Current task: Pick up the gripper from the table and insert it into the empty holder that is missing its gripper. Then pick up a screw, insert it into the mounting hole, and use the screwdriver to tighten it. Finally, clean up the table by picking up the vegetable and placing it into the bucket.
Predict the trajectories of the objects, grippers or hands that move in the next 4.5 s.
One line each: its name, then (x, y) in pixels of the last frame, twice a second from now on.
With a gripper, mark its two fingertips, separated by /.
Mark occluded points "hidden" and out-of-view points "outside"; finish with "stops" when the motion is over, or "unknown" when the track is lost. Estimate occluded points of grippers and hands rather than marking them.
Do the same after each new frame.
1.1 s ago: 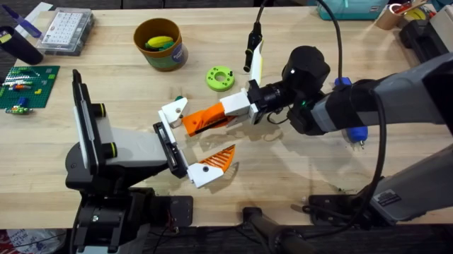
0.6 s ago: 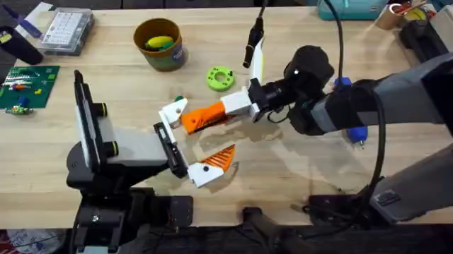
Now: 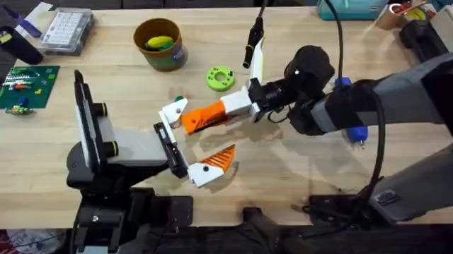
orange gripper finger piece: (204, 121) (204, 121) (202, 120) (200, 119) (198, 117) (195, 113) (193, 113) (194, 113) (196, 115) (197, 116)
robot's right gripper: (204, 119)/(204, 119) (203, 119)/(203, 119) (203, 118)/(203, 118) (200, 118)/(200, 118) (197, 117)/(197, 117) (191, 112)/(191, 112) (189, 112)/(189, 112) (188, 111)/(190, 113) (185, 109)/(190, 115) (190, 97)/(198, 109)

